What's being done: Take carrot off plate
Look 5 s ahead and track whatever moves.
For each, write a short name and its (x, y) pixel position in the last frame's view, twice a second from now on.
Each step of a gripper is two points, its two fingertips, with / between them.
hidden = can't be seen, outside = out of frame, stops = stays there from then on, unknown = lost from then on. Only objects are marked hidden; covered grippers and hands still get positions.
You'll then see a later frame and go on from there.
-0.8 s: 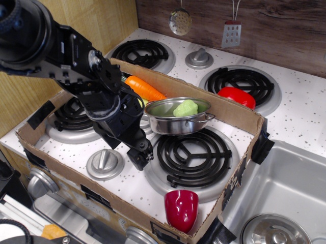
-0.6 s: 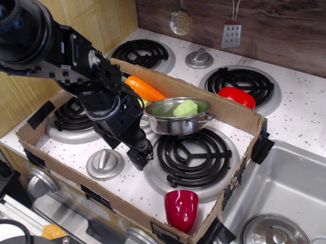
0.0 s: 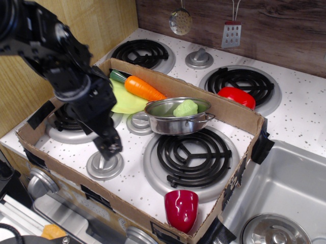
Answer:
orange toy carrot: (140, 87) (140, 87) (140, 87) (140, 87) (138, 88) (134, 89) (129, 90) (125, 90) (112, 83) (93, 63) (105, 93)
light green plate: (119, 97) (119, 97) (119, 97) (119, 97) (115, 96) (112, 96) (109, 97) (108, 97) (114, 97) (119, 96) (119, 96)
black robot gripper: (111, 157)/(92, 135) (88, 126)/(86, 105) (102, 110)/(111, 87) (117, 99)/(133, 74) (124, 103)/(142, 80) (127, 106)/(145, 84) (130, 108)/(145, 90) (130, 108)/(142, 94) (116, 101)/(127, 89) (98, 85)/(111, 73) (120, 115)/(128, 101)

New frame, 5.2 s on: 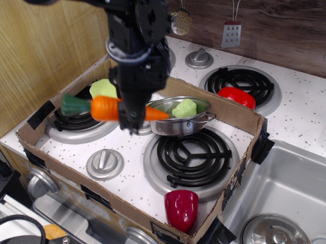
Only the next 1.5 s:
orange toy carrot: (112, 109) (150, 149) (174, 147) (194, 144)
black robot gripper: (132, 131)/(137, 116) (168, 167)/(169, 151) (192, 166)/(192, 150) (211, 166)/(210, 149)

